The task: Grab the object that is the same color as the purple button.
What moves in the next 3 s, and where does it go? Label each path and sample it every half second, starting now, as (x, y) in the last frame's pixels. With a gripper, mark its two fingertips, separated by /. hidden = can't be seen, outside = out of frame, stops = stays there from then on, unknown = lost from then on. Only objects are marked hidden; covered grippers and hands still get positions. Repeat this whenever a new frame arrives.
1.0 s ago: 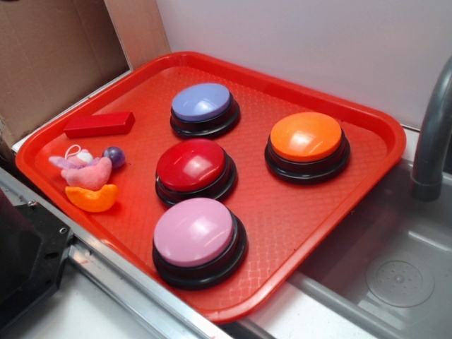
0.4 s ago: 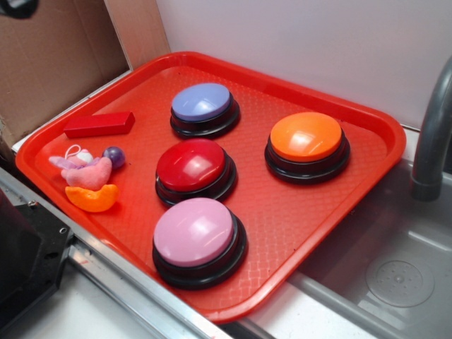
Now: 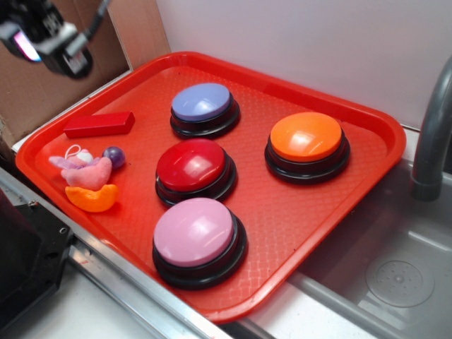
purple marble: (113, 157) (113, 157) (113, 157) (110, 149) (102, 102) (94, 54) (90, 26)
robot's right gripper: (48, 57)/(83, 68) (83, 110)/(120, 121) (98, 139)/(138, 150) (109, 153)/(140, 161) (104, 145)/(130, 150) (107, 68)/(133, 68) (89, 15)/(115, 9)

